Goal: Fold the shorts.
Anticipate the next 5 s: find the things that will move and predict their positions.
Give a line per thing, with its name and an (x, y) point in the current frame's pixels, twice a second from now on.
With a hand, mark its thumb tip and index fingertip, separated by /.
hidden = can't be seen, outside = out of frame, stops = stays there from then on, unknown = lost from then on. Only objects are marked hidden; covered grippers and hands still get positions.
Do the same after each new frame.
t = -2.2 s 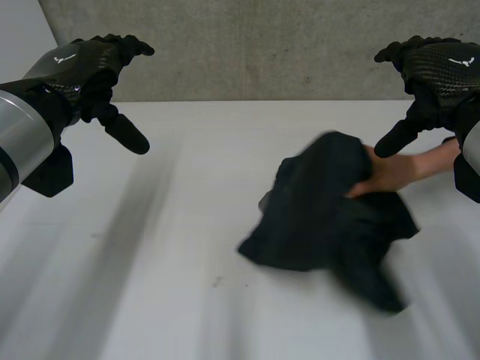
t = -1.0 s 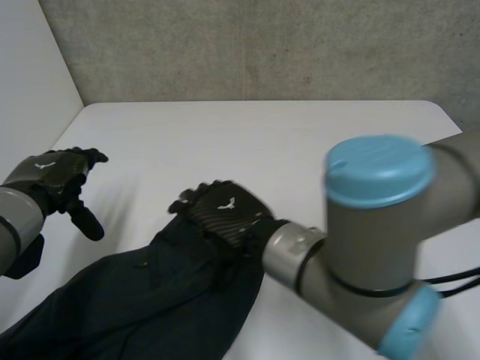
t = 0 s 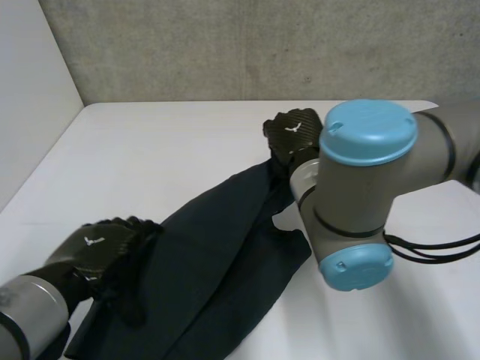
dark shorts: (191, 274) (212, 216) (232, 158) (251, 174) (246, 201) (241, 211) (239, 218) (240, 214) (244, 206) (247, 202) (259, 227)
left robot hand: (139, 321)/(161, 229) outside outside (135, 116)/(143, 84) (167, 107)/(182, 76) (159, 186)/(175, 138) (147, 282)/(162, 217) (163, 305)/(176, 254) (178, 264)/(187, 234) (169, 254)/(177, 225) (156, 263)/(170, 231)
right robot hand: (276, 165)/(269, 144) outside outside (405, 75)/(395, 49) (333, 99)/(323, 61) (329, 186)/(312, 137) (341, 268)/(317, 213) (336, 263)/(317, 223) (343, 252)/(329, 218) (350, 246)/(337, 214) (366, 245)/(347, 212)

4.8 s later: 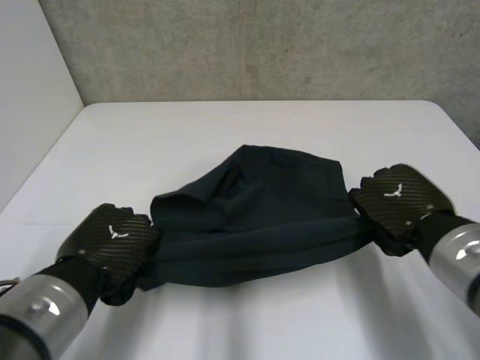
dark shorts: (255, 221) (264, 236) (259, 11) (246, 166) (255, 243) (263, 239) (274, 216) (274, 213) (272, 216) (272, 219) (271, 230)
left robot hand: (146, 274)/(158, 240) (171, 247)/(187, 217) outside (170, 206)/(178, 180) (148, 295)/(160, 267) (173, 219)/(183, 197) (204, 170)/(215, 130) (183, 229)/(191, 156) (178, 234)/(187, 155) (179, 220)/(192, 142) (191, 177)/(207, 95)
right robot hand: (373, 234)/(352, 197) (355, 263)/(340, 235) outside (311, 196)/(299, 168) (348, 297)/(335, 270) (353, 235)/(341, 214) (357, 169)/(347, 127) (359, 248)/(348, 197) (312, 259)/(301, 214) (254, 245)/(244, 209) (291, 193)/(257, 141)

